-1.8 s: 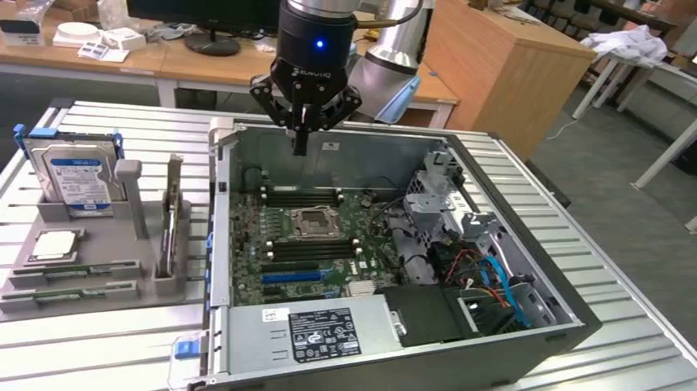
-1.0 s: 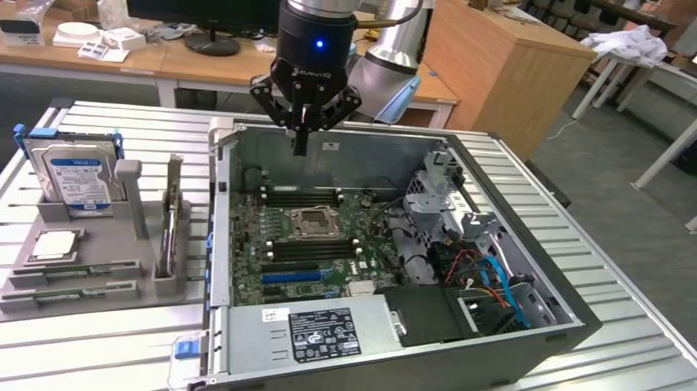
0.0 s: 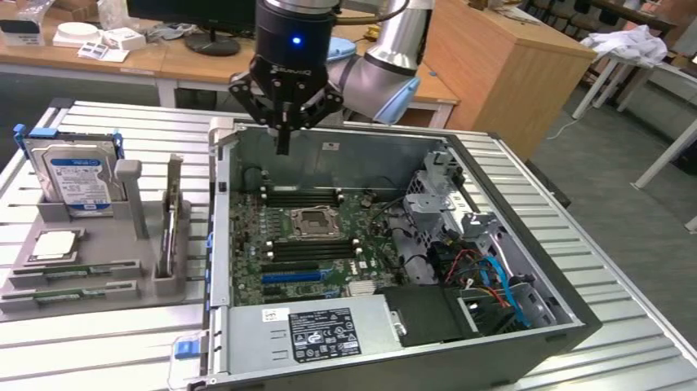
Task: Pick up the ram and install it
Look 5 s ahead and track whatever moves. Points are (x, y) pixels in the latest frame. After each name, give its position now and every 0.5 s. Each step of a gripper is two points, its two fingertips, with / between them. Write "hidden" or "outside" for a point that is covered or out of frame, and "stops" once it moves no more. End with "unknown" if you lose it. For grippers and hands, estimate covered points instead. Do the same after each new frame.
gripper: (281, 150)/(280, 150) (265, 149)/(265, 149) (248, 148)/(247, 148) (231, 148)/(231, 148) (216, 147)/(216, 147) (202, 147)/(201, 147) (184, 146)/(183, 146) (163, 145)/(163, 145) (142, 144)/(142, 144) (122, 144)/(122, 144) (104, 143)/(104, 143)

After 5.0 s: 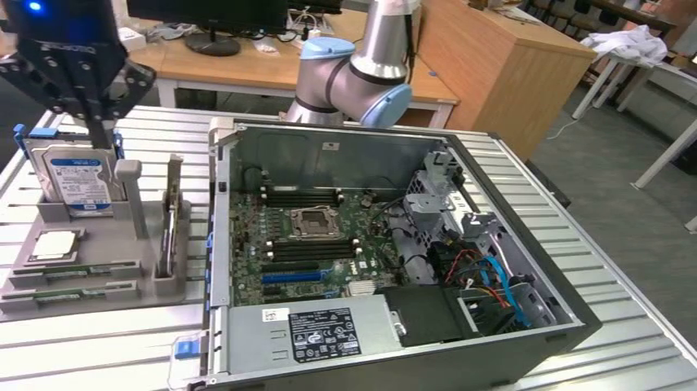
gripper: (104, 143)/(104, 143) (88, 143)/(87, 143) (72, 142)/(72, 142) (62, 142)/(62, 142) (62, 142)/(62, 142) (60, 146)/(59, 146) (57, 151)/(56, 151) (54, 156)/(53, 156) stops

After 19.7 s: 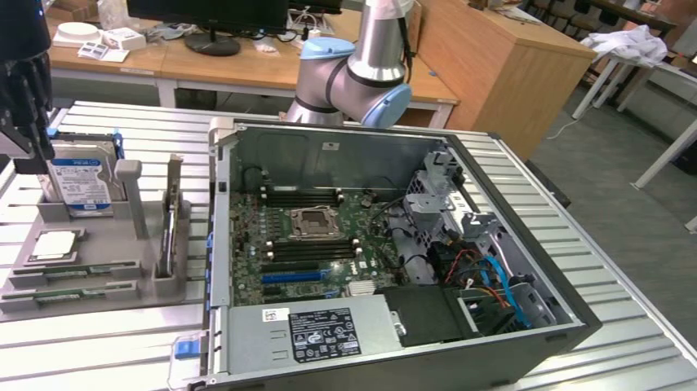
gripper: (42, 157)/(36, 170) (45, 164)/(39, 177) (47, 171)/(41, 183) (50, 177)/(44, 190) (52, 184)/(47, 196) (55, 190)/(49, 202) (57, 196)/(52, 208) (59, 201)/(54, 214) (62, 207)/(57, 220) (64, 212)/(59, 225) (66, 218)/(61, 230)

